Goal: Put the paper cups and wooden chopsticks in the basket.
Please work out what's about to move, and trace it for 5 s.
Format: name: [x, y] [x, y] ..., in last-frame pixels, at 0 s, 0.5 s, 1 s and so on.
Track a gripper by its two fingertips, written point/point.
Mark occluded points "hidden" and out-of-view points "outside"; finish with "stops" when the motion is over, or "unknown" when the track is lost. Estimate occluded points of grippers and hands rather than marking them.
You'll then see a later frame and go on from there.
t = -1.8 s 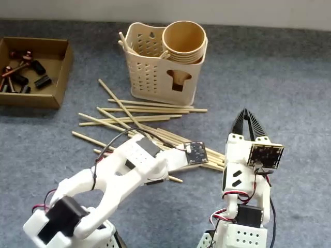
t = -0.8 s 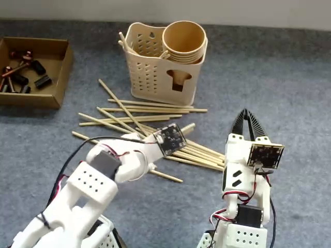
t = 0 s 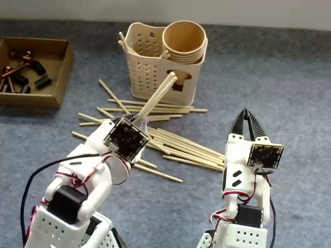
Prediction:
wooden chopstick: [140, 115] [139, 96] [134, 71] [129, 45] [124, 20] [123, 8] [126, 8] [128, 13] [133, 37] [138, 58] [138, 58]
wooden chopstick: [143, 118] [142, 98] [137, 72] [132, 46] [127, 20] [126, 8] [128, 8] [131, 13] [134, 35] [136, 55] [136, 55]
left gripper: [138, 114]/[147, 118] [137, 92]/[147, 97] [131, 67]/[142, 69] [126, 41]/[137, 42] [121, 16]/[132, 15] [121, 4]/[130, 3] [123, 3]/[132, 3] [125, 7]/[134, 8] [124, 19]/[134, 18] [118, 31]/[130, 31] [105, 56]/[115, 56]

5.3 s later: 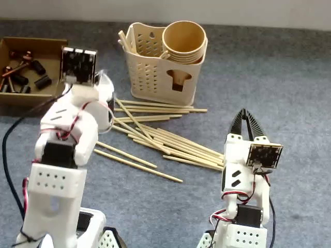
left gripper: [96, 73]/[102, 72] [84, 95]/[89, 95] [64, 114]/[68, 113] [44, 147]/[48, 145] [46, 165]/[50, 163] [48, 168]/[52, 166] stops
right gripper: [243, 109]/[245, 109] [243, 109]/[245, 109] [243, 109]/[245, 109] [238, 109]/[240, 109] [222, 118]/[224, 118] [198, 133]/[201, 132] [187, 144]/[192, 142] [182, 154]/[192, 149] [181, 162]/[192, 155] [180, 166]/[192, 159] [180, 166]/[191, 159]

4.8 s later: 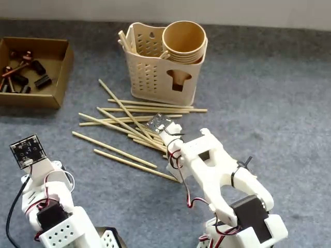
wooden chopstick: [179, 154] [179, 154] [179, 154] [179, 154] [172, 164] [169, 151] [168, 155] [172, 168] [172, 169] [172, 167] [170, 157]
wooden chopstick: [173, 150] [173, 150] [173, 150] [173, 150] [169, 157] [167, 147] [165, 150] [168, 159] stops
wooden chopstick: [210, 167] [210, 167] [210, 167] [210, 167] [206, 179] [206, 179] [205, 181] [200, 189] [199, 190] [197, 193] [197, 193]
wooden chopstick: [123, 130] [123, 130] [123, 130] [123, 130] [125, 123] [128, 119] stops
wooden chopstick: [133, 131] [133, 131] [133, 131] [133, 131] [136, 126] [140, 121] stops
right gripper: [179, 166]/[191, 159] [180, 166]/[189, 160] [177, 160]/[188, 153] [177, 160]/[188, 153] [175, 163]/[182, 158] [173, 154]/[178, 150] [169, 156]/[175, 151] [170, 168]/[179, 161] [171, 167]/[178, 161] [170, 166]/[175, 162] [167, 156]/[171, 153]

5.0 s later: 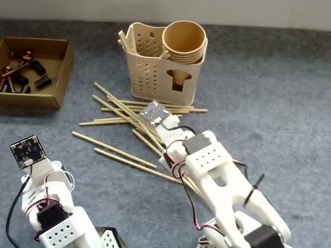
wooden chopstick: [170, 157] [169, 142] [164, 121] [154, 92] [143, 61] [140, 32] [145, 24] [150, 31] [146, 55] [143, 66] [143, 66]
right gripper: [167, 155]/[171, 152] [167, 143]/[171, 140] [162, 122]/[166, 120] [151, 93]/[156, 90] [141, 62]/[146, 59] [137, 31]/[142, 30] [142, 22]/[147, 20] [146, 28]/[152, 27] [148, 34]/[160, 28] [153, 39]/[168, 31] [160, 69]/[175, 62]

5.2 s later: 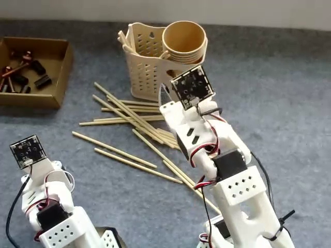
wooden chopstick: [168, 161] [168, 161] [168, 161] [168, 161] [167, 161] [163, 161] [160, 149] [153, 127] [145, 103] [134, 62] [143, 31]
wooden chopstick: [197, 193] [197, 193] [197, 193] [197, 193] [194, 196] [189, 202] stops
right gripper: [162, 83]/[177, 76] [157, 116]/[172, 109] [155, 144]/[169, 135] [155, 155]/[168, 145] [157, 158]/[167, 150] [157, 156]/[161, 152] [153, 142]/[157, 140] [147, 123]/[152, 120] [139, 99]/[144, 97] [128, 57]/[134, 54] [138, 26]/[145, 24]

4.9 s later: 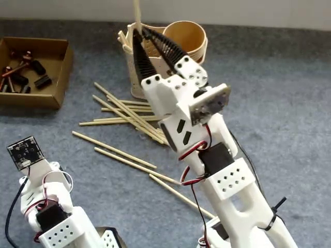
wooden chopstick: [140, 35] [152, 16] [155, 19] [154, 35] [147, 64] stops
right gripper: [136, 29]/[143, 27] [148, 11]/[155, 10] [151, 15]/[158, 14] [152, 26]/[161, 23] [152, 36]/[170, 27] [152, 55]/[169, 45] [157, 88]/[174, 79] [157, 136]/[173, 126] [164, 178]/[177, 167] [169, 192]/[182, 180] [171, 195]/[184, 183]

